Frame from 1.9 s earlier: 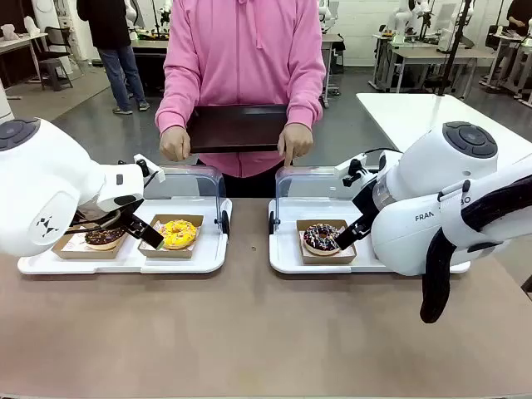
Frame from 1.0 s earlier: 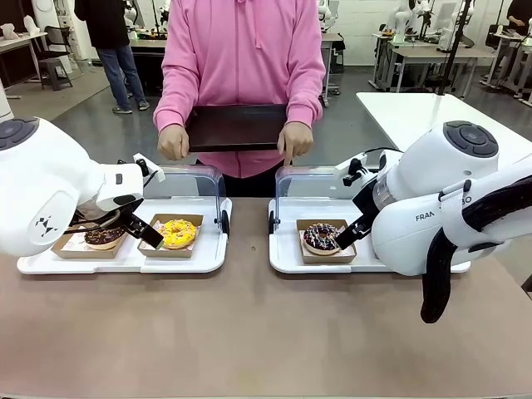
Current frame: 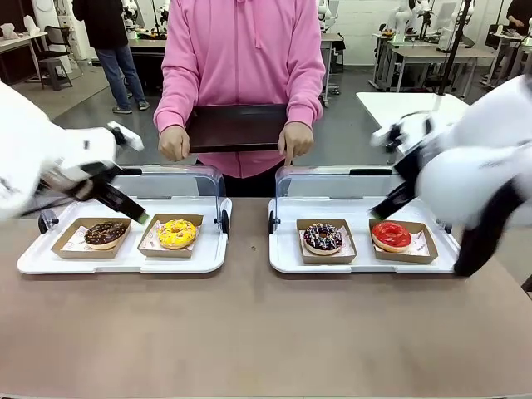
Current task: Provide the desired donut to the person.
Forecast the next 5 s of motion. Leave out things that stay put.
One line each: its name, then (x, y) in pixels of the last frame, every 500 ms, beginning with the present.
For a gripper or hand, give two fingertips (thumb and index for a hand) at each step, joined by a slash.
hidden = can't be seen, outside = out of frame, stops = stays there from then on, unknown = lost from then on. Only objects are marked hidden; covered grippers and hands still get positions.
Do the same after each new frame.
hand on the left: (185, 155)/(179, 160) (185, 155)/(179, 160) (185, 155)/(179, 160) (185, 155)/(178, 160) (184, 155)/(177, 159) (183, 153)/(177, 157) (183, 149)/(175, 155) (184, 140)/(172, 152) (183, 140)/(172, 154) (183, 144)/(173, 160) (183, 147)/(174, 165)
hand on the right: (282, 153)/(288, 166) (282, 153)/(288, 166) (282, 153)/(288, 166) (281, 152)/(287, 166) (280, 151)/(285, 166) (279, 149)/(284, 166) (282, 143)/(284, 160) (291, 131)/(285, 145) (296, 126)/(286, 139) stops
robot's left gripper: (145, 221)/(119, 204) (35, 193)/(22, 178) outside outside outside stops
robot's right gripper: (399, 196)/(373, 216) (489, 179)/(474, 201) (503, 172)/(491, 192) (499, 163)/(487, 185) (500, 158)/(487, 178) stops

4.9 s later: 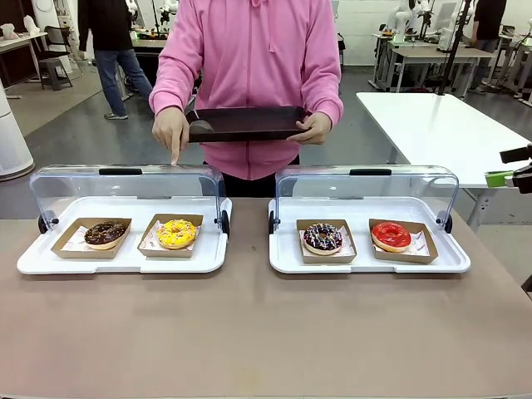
robot's left gripper: outside outside outside (42, 190)/(34, 170) (115, 265)/(116, 239) (128, 289)/(134, 258) (140, 267)/(148, 237) (145, 264)/(154, 235) (147, 257)/(151, 240) (147, 257)/(151, 241) (149, 257)/(149, 255)

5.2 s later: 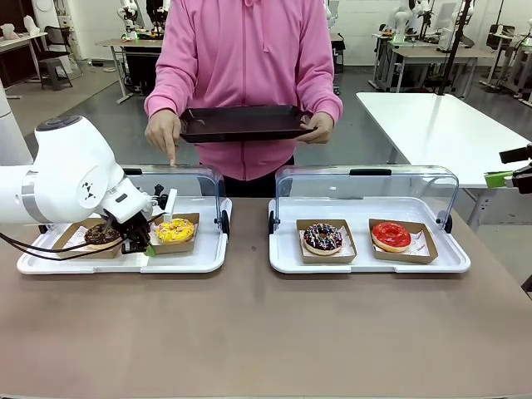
yellow donut in cardboard box: (171, 233) (160, 235) (140, 210) (104, 199) (111, 203) (111, 203) (111, 203) (111, 203) (119, 186) (153, 153) (190, 143)
hand on the left: (176, 141)/(173, 165) (177, 140)/(173, 165) (181, 139)/(177, 161) (189, 131)/(190, 145) (187, 132)/(182, 142) (179, 127)/(174, 141) (171, 127)/(169, 145) (167, 136)/(171, 153) stops
hand on the right: (301, 126)/(295, 139) (322, 122)/(315, 136) (320, 124)/(314, 137) (317, 126)/(311, 139) (308, 128)/(308, 143) (311, 124)/(315, 136) (325, 128)/(327, 141) (331, 140)/(330, 153) (333, 146)/(330, 157) stops
robot's left gripper: (151, 254)/(151, 253) (140, 257)/(140, 257) (116, 234)/(116, 233) (67, 228)/(67, 228) (76, 231)/(77, 230) (76, 231)/(77, 230) (76, 231)/(77, 230) (76, 231)/(77, 230) (77, 228)/(78, 227) (122, 165)/(122, 164) (168, 154)/(168, 154)

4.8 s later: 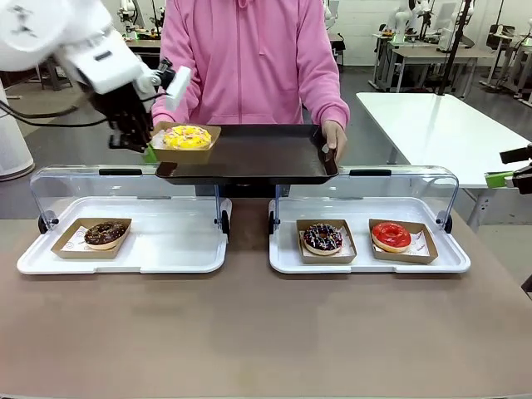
yellow donut in cardboard box: (185, 143) (197, 143) (209, 144) (209, 149) (209, 152) (211, 143) (213, 134) (214, 131) stops
hand on the left: (165, 139)/(170, 155) (165, 139)/(170, 156) (165, 140)/(170, 157) (165, 140)/(170, 157) (165, 139)/(170, 157) (171, 134)/(176, 148) (180, 128)/(180, 139) (185, 126)/(180, 136) (185, 126)/(177, 135) stops
hand on the right: (332, 147)/(329, 157) (332, 147)/(329, 157) (332, 147)/(329, 157) (332, 148)/(329, 157) (332, 147)/(329, 156) (327, 135)/(325, 147) (315, 125)/(320, 141) (306, 136)/(318, 141) stops
robot's left gripper: (154, 159)/(154, 159) (177, 152)/(177, 152) (184, 160)/(184, 159) (183, 166)/(190, 145) (180, 168)/(189, 142) (179, 170)/(189, 144) (180, 171)/(190, 145) (180, 171)/(190, 145) (180, 171)/(190, 145) (164, 171)/(172, 146) (71, 180)/(73, 157)

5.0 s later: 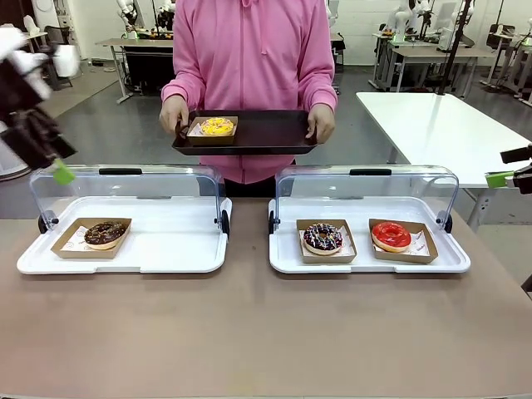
yellow donut in cardboard box: (212, 130) (212, 130) (212, 131) (214, 131) (217, 129) (223, 127) (235, 126) (233, 129) (222, 131) (209, 132) (209, 134)
hand on the left: (185, 125)/(175, 133) (185, 125)/(175, 133) (185, 126)/(175, 134) (185, 126)/(176, 134) (188, 128)/(179, 135) (127, 143)/(106, 157) (113, 149)/(87, 164) (114, 151)/(87, 165) stops
hand on the right: (307, 137)/(317, 142) (306, 136)/(317, 142) (307, 138)/(317, 144) (308, 139)/(318, 142) (312, 136)/(320, 140) (317, 133)/(326, 138) (326, 132)/(335, 137) (325, 133)/(333, 138) (315, 135)/(323, 139) (303, 136)/(312, 140) (303, 138)/(312, 142)
robot's left gripper: (71, 180)/(73, 157) (9, 192)/(5, 166) outside outside (5, 183)/(2, 158) (2, 182)/outside (2, 182)/outside (3, 182)/outside (4, 183)/outside (31, 236)/(44, 206) (22, 271)/(46, 241)

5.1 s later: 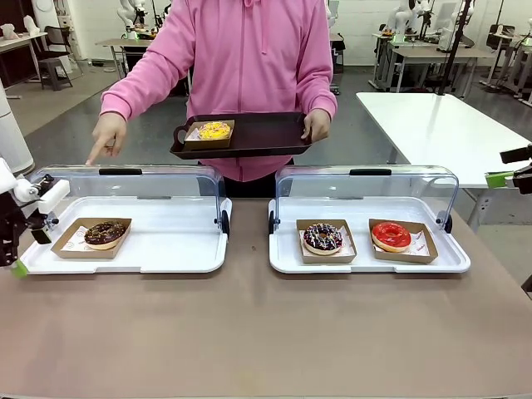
chocolate donut in cardboard box: (93, 238) (93, 238) (93, 238) (93, 238) (93, 238) (91, 237) (84, 239) (58, 227) (37, 204) stops
hand on the left: (114, 155)/(87, 165) (114, 154)/(87, 165) (115, 154)/(87, 165) (115, 154)/(87, 165) (116, 154)/(87, 165) (116, 154)/(87, 165) (117, 154)/(89, 165) (165, 142)/(151, 153) (184, 137)/(175, 146) stops
robot's left gripper: (23, 274)/(46, 245) (43, 271)/(59, 242) (53, 268)/(65, 241) (62, 262)/(67, 249) (64, 262)/(67, 254) (67, 255)/(67, 255) (55, 256)/(55, 255) (21, 247)/(21, 246) outside stops

